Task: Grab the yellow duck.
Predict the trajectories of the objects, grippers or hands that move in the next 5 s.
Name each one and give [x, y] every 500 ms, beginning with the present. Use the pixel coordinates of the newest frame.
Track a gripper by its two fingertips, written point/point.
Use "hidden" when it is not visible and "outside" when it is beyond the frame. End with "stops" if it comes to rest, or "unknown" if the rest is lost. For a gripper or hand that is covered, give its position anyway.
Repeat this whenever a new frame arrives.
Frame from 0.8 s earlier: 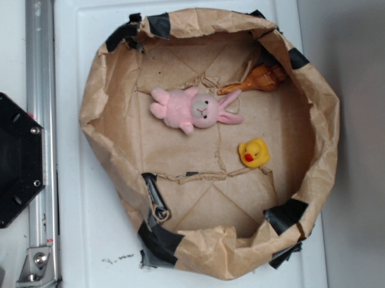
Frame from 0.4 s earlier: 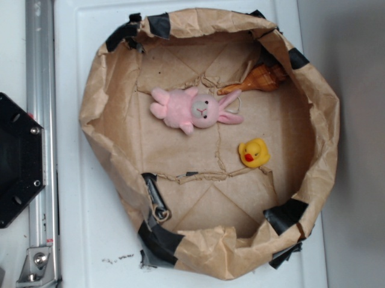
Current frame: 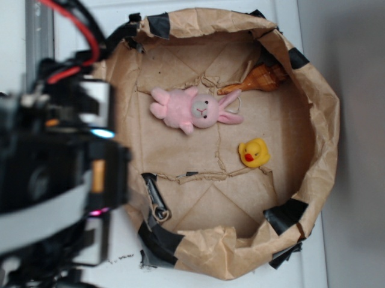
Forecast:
black robot gripper: [100, 102]/[94, 241] [201, 87]/[190, 199] [212, 84]/[199, 179] [222, 95]/[207, 185] [233, 109]/[217, 191] [245, 123]/[231, 197] [252, 131]/[239, 202] [248, 125]/[235, 204] [248, 137]/[234, 212] [247, 146]/[234, 215] [242, 146]/[230, 213]

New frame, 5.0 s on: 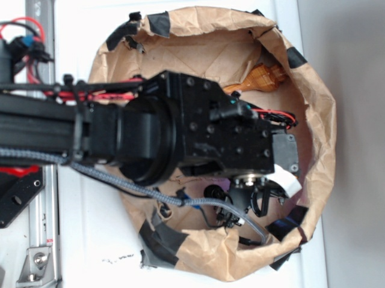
yellow rubber duck: hidden hidden [212, 136] [206, 135] [198, 136] [197, 138] [195, 140] [194, 141] [197, 141] [196, 141] [193, 141]
pink plush bunny: hidden hidden [191, 109] [187, 108] [183, 106] [183, 107] [177, 111] stops
black robot gripper: [242, 146]/[230, 213] [256, 142]/[245, 205] [248, 114]/[237, 177] [233, 100]/[223, 165] [222, 100]/[213, 167] [220, 100]/[212, 168] [215, 101]/[206, 172] [210, 104]/[199, 175] [207, 106]/[197, 175] [206, 111]/[197, 175] [202, 121]/[194, 163]

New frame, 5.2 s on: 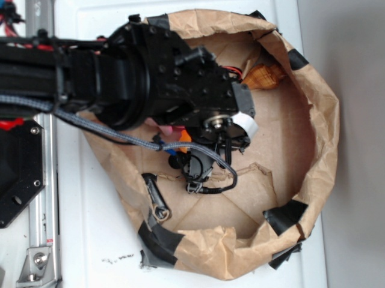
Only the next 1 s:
yellow rubber duck: [192, 140] [184, 145] [221, 148]
pink plush bunny: [175, 112] [168, 116] hidden
black robot gripper: [197, 128]/[192, 154] [189, 133]/[183, 158] [229, 132]/[223, 164]

